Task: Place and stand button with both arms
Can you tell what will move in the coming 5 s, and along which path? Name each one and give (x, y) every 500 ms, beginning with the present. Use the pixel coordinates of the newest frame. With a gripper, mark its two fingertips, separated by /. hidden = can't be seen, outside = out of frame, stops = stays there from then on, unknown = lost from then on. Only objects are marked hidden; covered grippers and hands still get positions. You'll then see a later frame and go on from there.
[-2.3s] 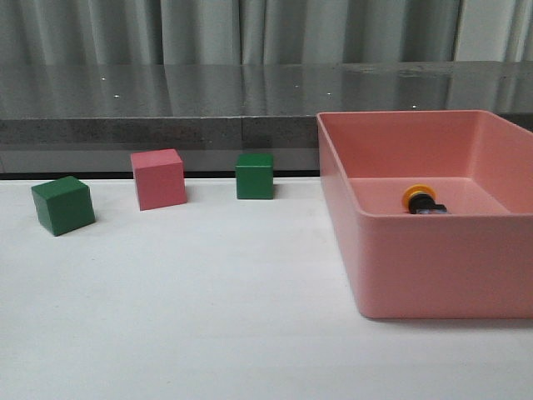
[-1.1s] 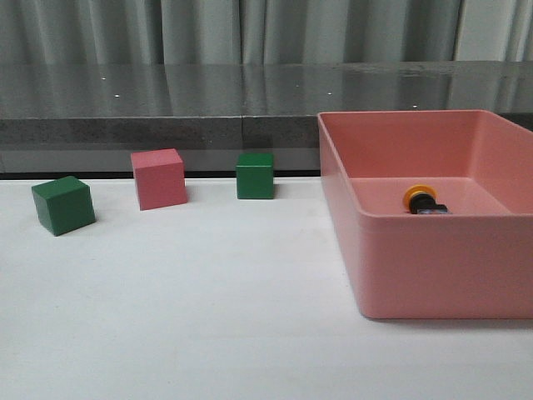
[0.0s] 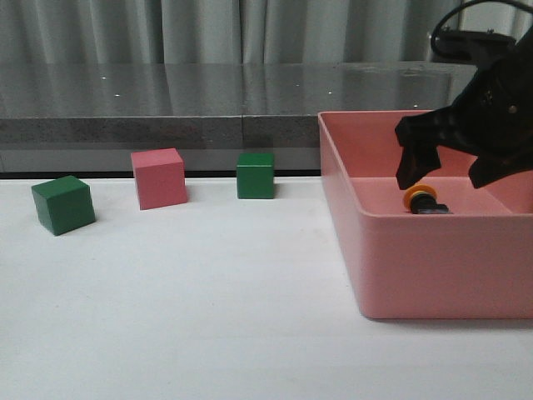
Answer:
yellow-capped push button: (426, 204) (417, 164) (408, 124) (251, 185) (160, 227) (167, 242) (170, 248) stops
robot's right gripper: (419, 177)/(479, 178) (424, 215)/(454, 215) (403, 120)/(433, 121) (195, 124)/(215, 109) (161, 252)/(177, 229) (149, 242)/(175, 207) (271, 31)/(282, 28) outside outside outside outside

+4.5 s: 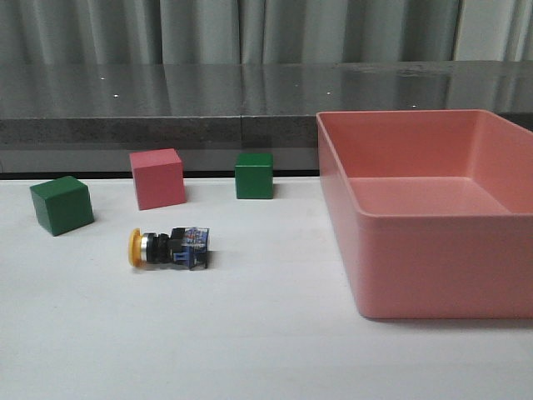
yellow-capped push button: (170, 248) (170, 248) (170, 248) (170, 248) (170, 248) (170, 248) (167, 246) (163, 243) (149, 168) (133, 158) (123, 196)
robot's left gripper: outside outside outside outside/(29, 121) (117, 167)/(134, 198) (175, 223)/(182, 257) (180, 253)/(186, 287) (172, 261)/(175, 278) (143, 162)/(144, 180) (105, 120)/(92, 139) (121, 176)/(101, 193)

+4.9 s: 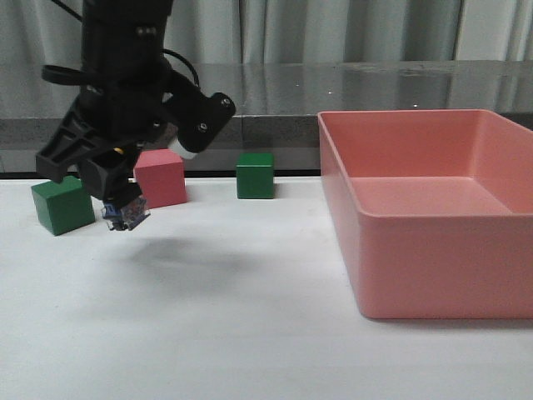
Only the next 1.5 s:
yellow-capped push button: (122, 193) (124, 208) (125, 223) (127, 227)
robot's left gripper: (115, 167)/(96, 184) (125, 192)/(104, 208) (126, 199)/(105, 215) (128, 204)/(106, 222)

